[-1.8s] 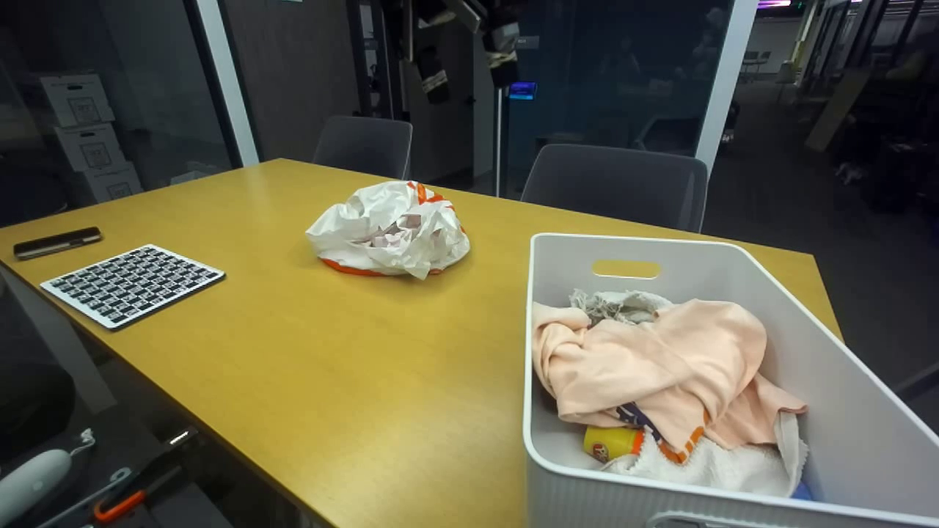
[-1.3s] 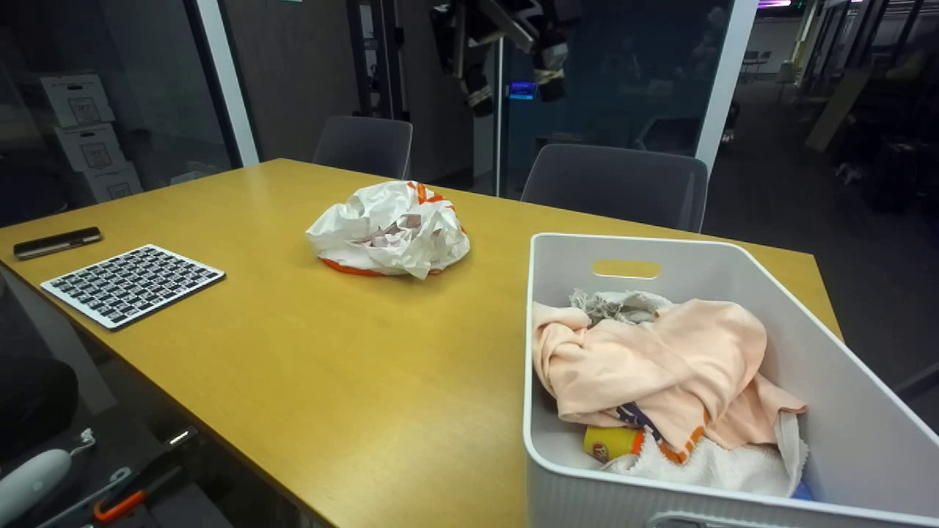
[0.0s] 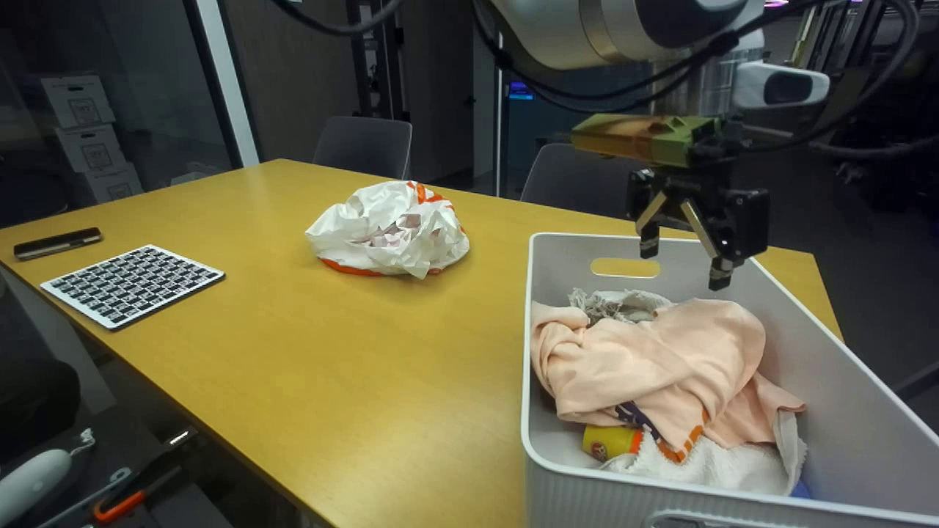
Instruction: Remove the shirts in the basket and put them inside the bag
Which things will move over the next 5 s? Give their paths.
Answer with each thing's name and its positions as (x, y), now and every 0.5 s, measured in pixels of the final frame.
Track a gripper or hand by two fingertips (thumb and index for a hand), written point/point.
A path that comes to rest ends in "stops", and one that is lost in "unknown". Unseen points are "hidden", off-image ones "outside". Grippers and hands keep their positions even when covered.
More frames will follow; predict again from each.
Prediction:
peach printed shirt: (660, 373) (660, 373) (660, 373) (660, 378) (665, 373) (667, 332) (653, 251) (625, 182) (555, 155) (449, 215) (380, 199)
off-white cloth: (687, 402) (687, 402) (687, 402) (688, 403) (690, 402) (690, 394) (690, 359) (671, 262) (607, 223) (535, 242) (459, 239)
gripper: (720, 289)/(653, 261) (723, 297)/(656, 269) (712, 345)/(650, 310) (725, 372)/(680, 346) (715, 355)/(707, 350) (699, 284)/(692, 281) (678, 178)/(671, 177) (646, 70)/(640, 70) (541, 45)/(536, 46) (408, 141)/(404, 141) (326, 158)/(321, 157)

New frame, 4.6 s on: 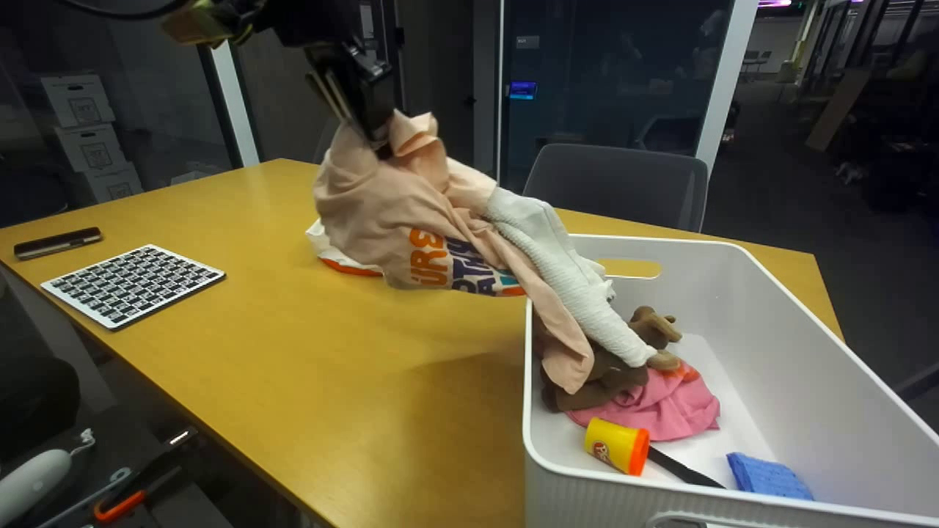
peach printed shirt: (428, 227) (367, 192) (306, 157) (255, 130) (326, 218) (351, 308) (376, 355) (378, 360) (376, 357) (371, 352) (377, 358)
off-white cloth: (521, 246) (443, 237) (366, 228) (297, 222) (356, 265) (404, 346) (405, 367) stops
gripper: (388, 154)/(384, 153) (325, 140)/(321, 140) (282, 17)/(278, 19) outside (325, 97)/(320, 98) (355, 229)/(350, 228) (395, 308)/(390, 306) (409, 339)/(392, 331) (409, 338)/(373, 316) (387, 313)/(344, 278) (402, 366)/(358, 332)

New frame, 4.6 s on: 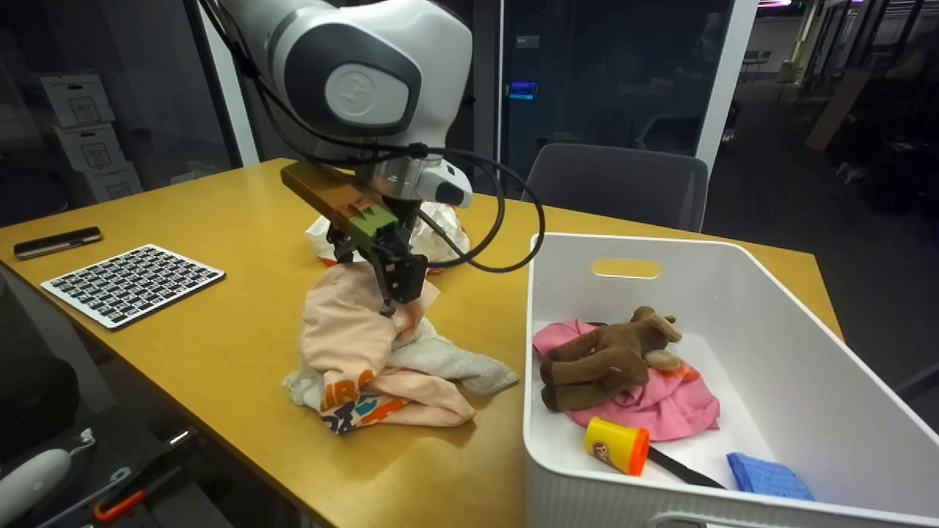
peach printed shirt: (370, 351) (379, 360) (388, 370) (396, 375) (386, 330) (376, 284) (364, 247) (352, 216) (333, 225) (327, 193) (316, 147)
off-white cloth: (402, 365) (402, 371) (402, 376) (401, 378) (385, 334) (369, 289) (359, 255) (352, 226) (334, 233) (327, 205) (321, 163)
gripper: (385, 317)/(343, 281) (399, 379)/(356, 344) (395, 386)/(365, 359) (396, 376)/(385, 365) (400, 345)/(395, 342) (369, 272)/(365, 271) (343, 220)/(340, 220) (347, 191)/(344, 192) (326, 202)/(323, 203) (319, 177)/(316, 179) (306, 126)/(303, 128)

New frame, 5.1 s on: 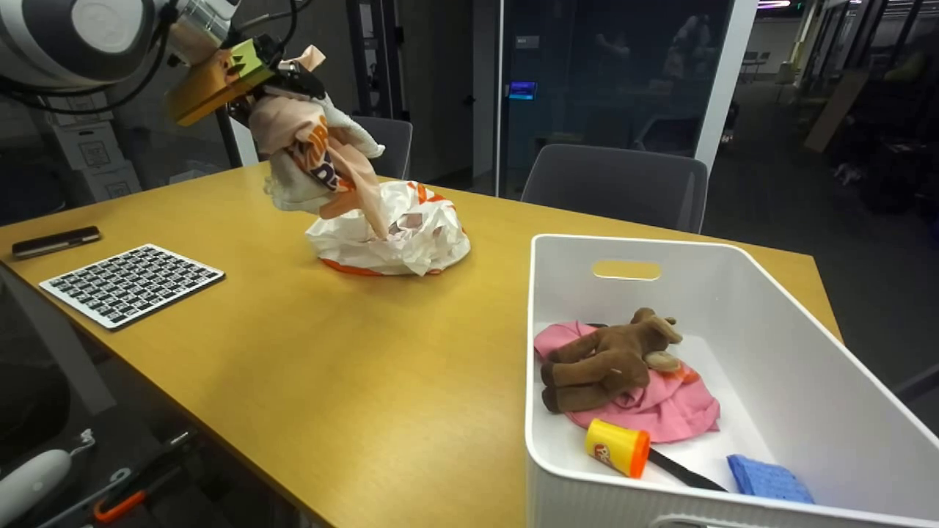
peach printed shirt: (314, 141) (354, 150) (369, 175) (382, 199) (395, 215) (404, 226) (409, 229) (406, 227) stops
off-white cloth: (320, 157) (350, 164) (366, 188) (381, 212) (392, 225) (399, 235) stops
human hand: outside (0, 69)/(7, 57) (7, 98)/(22, 85) (13, 128)/(37, 115) (15, 154)/(41, 142) (16, 167)/(42, 156) (9, 153)/(35, 142) (2, 113)/(13, 103) outside outside outside
gripper: (306, 123)/(303, 125) (340, 127)/(337, 129) (352, 161)/(349, 162) (379, 188)/(376, 190) (402, 213)/(399, 214) (407, 234)/(404, 234) (418, 239)/(403, 241) (420, 230)/(383, 230) (409, 206)/(368, 206) (397, 189)/(353, 190) (387, 183)/(343, 186)

